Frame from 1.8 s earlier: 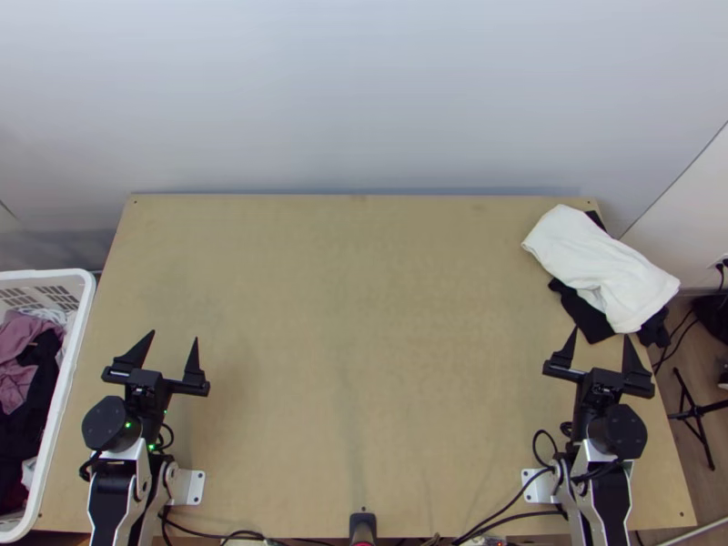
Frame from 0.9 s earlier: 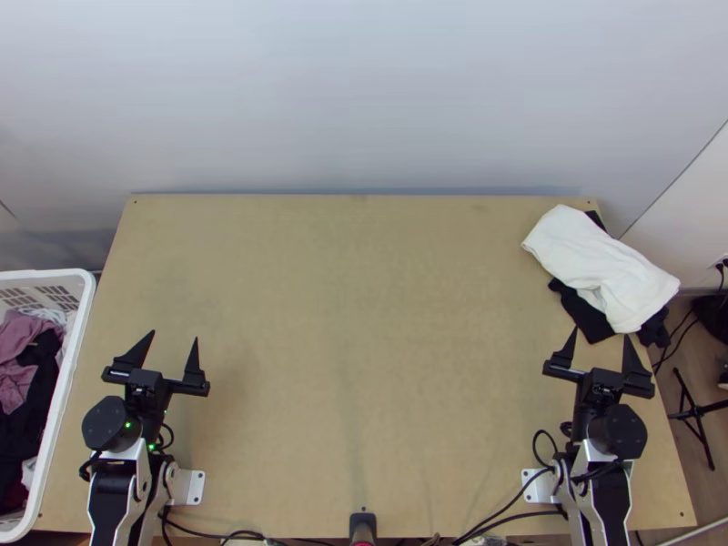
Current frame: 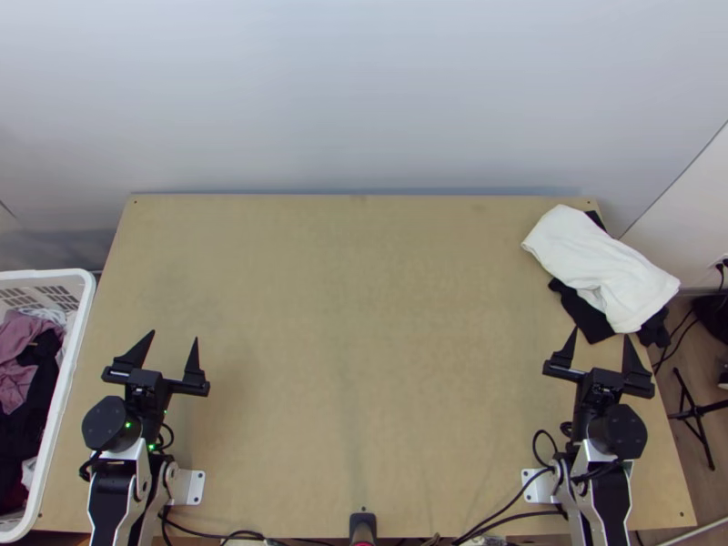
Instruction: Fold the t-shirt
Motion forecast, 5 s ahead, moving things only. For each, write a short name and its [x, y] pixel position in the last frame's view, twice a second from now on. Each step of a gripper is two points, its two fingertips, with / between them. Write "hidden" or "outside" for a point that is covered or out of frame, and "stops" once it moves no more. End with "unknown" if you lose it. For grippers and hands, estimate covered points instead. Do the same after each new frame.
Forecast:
robot's left gripper: [163, 334]/[206, 343] [163, 334]/[206, 343] [163, 334]/[206, 343] [192, 336]/[231, 353] [220, 343]/[255, 368] [223, 344]/[257, 370] [221, 343]/[255, 368] [196, 336]/[236, 355] [196, 338]/[234, 352] [185, 329]/[227, 344] [121, 316]/[170, 322]
robot's right gripper: [573, 325]/[626, 335] [573, 325]/[626, 335] [573, 325]/[626, 335] [573, 325]/[626, 335] [573, 325]/[626, 335] [573, 325]/[626, 335] [550, 325]/[603, 328] [542, 325]/[594, 326] [536, 326]/[586, 325] [525, 329]/[574, 324] [555, 280]/[614, 279]

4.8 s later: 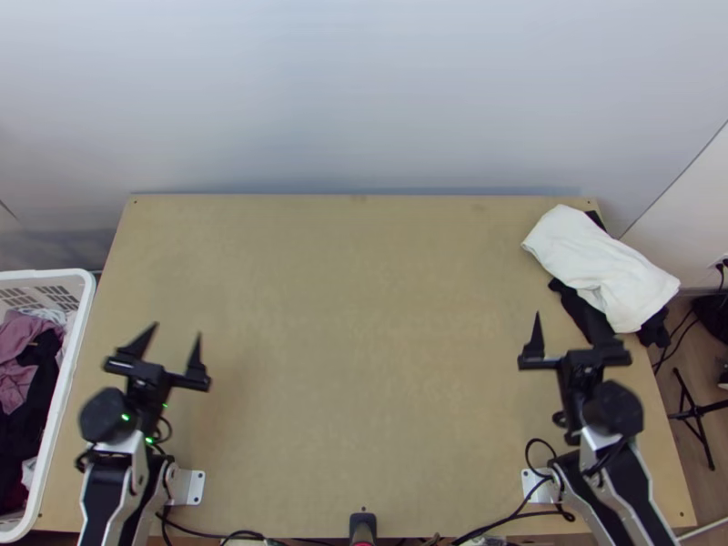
black t-shirt: [23, 419] [23, 419] [23, 419] [23, 419] [23, 419] [23, 419] [23, 419] [15, 400] [93, 371] [193, 339] [244, 326]
robot's left gripper: [163, 323]/[207, 335] [46, 322]/[101, 323] outside/[40, 353] outside/[35, 368] [12, 381]/[48, 376] [32, 391]/[59, 387] [42, 389]/[42, 389] outside [69, 247]/[69, 247] [279, 246]/[279, 246] [415, 310]/[432, 334]
robot's right gripper: [533, 312]/[585, 308] [577, 251]/[641, 252] [548, 239]/[606, 236] [507, 199]/[560, 198] [488, 195]/[542, 191] [474, 188]/[527, 183] [474, 188]/[527, 182] [485, 186]/[539, 181] [553, 236]/[609, 239] [612, 317]/[670, 334] [641, 353]/[699, 382]

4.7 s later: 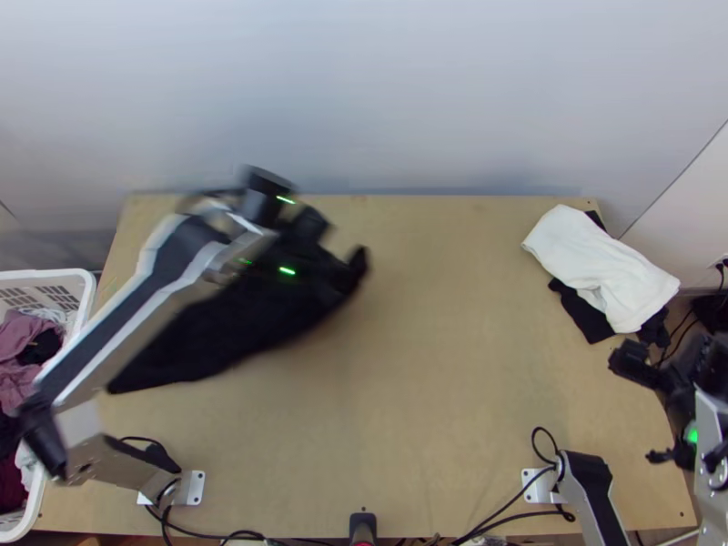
black t-shirt: [233, 326] [251, 326] [268, 326] [279, 325] [279, 325] [279, 325] [279, 325] [279, 325] [279, 325] [279, 325] [280, 317]
robot's left gripper: [358, 278]/[358, 278] [418, 310]/[441, 345] [267, 272]/[297, 301] [198, 278]/[229, 298] [162, 278]/[192, 295] [117, 283]/[141, 305] [126, 289]/[145, 313] [132, 296]/[150, 321] [132, 300]/[151, 325] [132, 297]/[151, 321] [148, 300]/[161, 318]
robot's right gripper: [626, 339]/[684, 361] [639, 354]/[697, 384] [592, 338]/[640, 359] [494, 314]/[536, 312] [397, 285]/[432, 271] [368, 289]/[400, 273] [348, 281]/[377, 266] [332, 291]/[359, 275] [332, 288]/[356, 273] [343, 280]/[344, 279] [343, 278]/[343, 278]

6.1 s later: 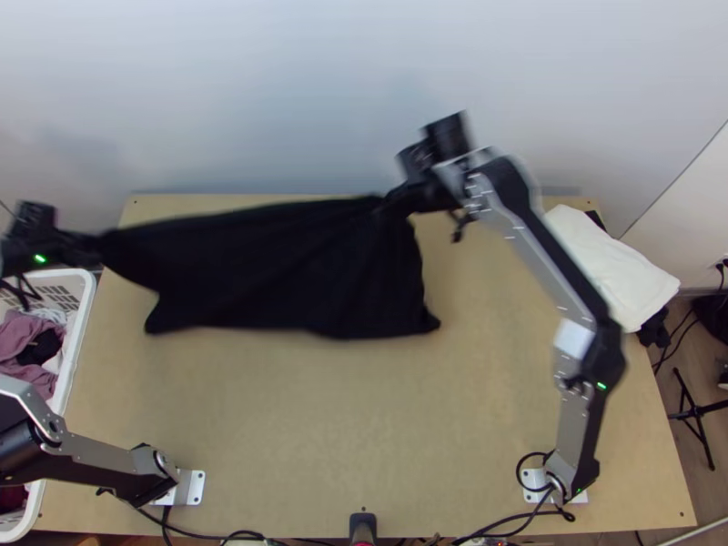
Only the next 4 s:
black t-shirt: [284, 270] [299, 219] [319, 272] [344, 333] [344, 344] stops
robot's left gripper: [107, 244]/[107, 244] [86, 165]/[86, 165] [180, 220]/[180, 220] [227, 329]/[227, 329] [223, 352]/[223, 352] [218, 348]/[218, 348] stops
robot's right gripper: [379, 204]/[379, 204] [450, 148]/[450, 148] [450, 276]/[450, 276] [460, 422]/[470, 409] [469, 423]/[494, 397] [445, 431]/[465, 403] [425, 428]/[441, 399] [420, 408]/[437, 381] [412, 387]/[421, 375]

